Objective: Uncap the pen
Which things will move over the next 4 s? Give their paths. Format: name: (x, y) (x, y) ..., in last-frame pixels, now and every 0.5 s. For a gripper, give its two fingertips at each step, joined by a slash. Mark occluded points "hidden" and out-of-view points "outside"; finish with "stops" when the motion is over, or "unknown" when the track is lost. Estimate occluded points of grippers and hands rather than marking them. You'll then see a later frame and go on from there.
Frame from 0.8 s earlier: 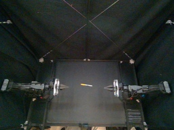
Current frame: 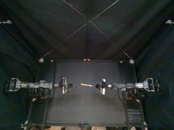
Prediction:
white pen with orange cap: (86, 85) (86, 85) (86, 85) (86, 85) (84, 85) (81, 85) (80, 86) stops
robot's left gripper: (74, 86)/(74, 86) (75, 85)/(75, 87) (75, 85)/(75, 88) (75, 84)/(75, 88) (76, 82)/(76, 89) (76, 81)/(76, 87) (75, 81)/(76, 87) (75, 81)/(76, 87) (76, 83)/(76, 86)
robot's right gripper: (97, 89)/(97, 89) (92, 90)/(92, 86) (92, 89)/(93, 84) (92, 89)/(93, 86) (89, 88)/(90, 86) (87, 90)/(87, 87) (86, 90)/(86, 87) stops

